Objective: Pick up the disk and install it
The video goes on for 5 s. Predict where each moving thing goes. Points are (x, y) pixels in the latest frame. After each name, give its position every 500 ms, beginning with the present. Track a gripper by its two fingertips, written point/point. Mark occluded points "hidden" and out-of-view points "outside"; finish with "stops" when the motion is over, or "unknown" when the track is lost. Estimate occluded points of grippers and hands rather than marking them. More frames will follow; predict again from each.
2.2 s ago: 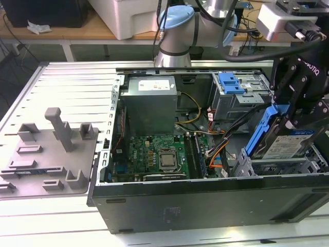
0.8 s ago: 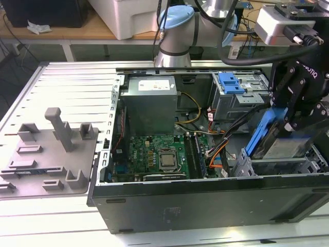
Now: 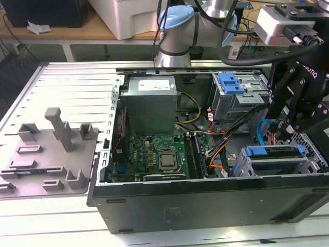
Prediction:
gripper: (272, 119)/(282, 137) (272, 119)/(282, 137) (272, 119)/(282, 137) (272, 118)/(283, 136) (276, 116)/(286, 133) (280, 119)/(291, 136) (278, 113)/(288, 127) (283, 107)/(286, 111) (289, 103)/(293, 106) (288, 98)/(293, 103) (288, 101)/(294, 106)

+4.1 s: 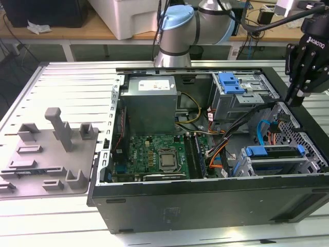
gripper: (290, 102)/(293, 106) (287, 98)/(292, 104) (289, 102)/(294, 107) (287, 103)/(292, 108) (284, 104)/(289, 109) (283, 107)/(287, 112) stops

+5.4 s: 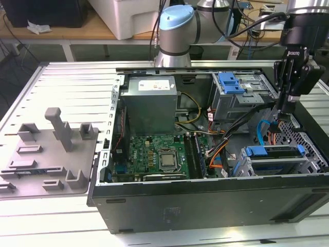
gripper: (283, 110)/(288, 113) (283, 110)/(288, 112) (282, 111)/(287, 113) (281, 112)/(285, 115) stops

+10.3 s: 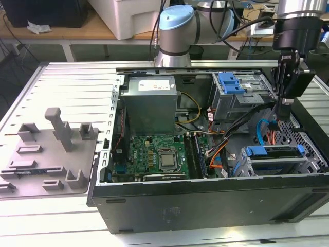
black power connector: (282, 118) (282, 117) (282, 117) (283, 116) (283, 116) (283, 119) (284, 122) (285, 126) (287, 130) (287, 139) (287, 141)
gripper: (282, 115)/(283, 116) (280, 115)/(282, 116) (278, 115)/(279, 116) (280, 111)/(282, 112) (282, 112)/(283, 114) (283, 116)/(284, 117) (284, 119)/(285, 121) (285, 123)/(286, 124) (286, 126)/(287, 128) (287, 137)/(288, 139) (285, 136)/(287, 138)

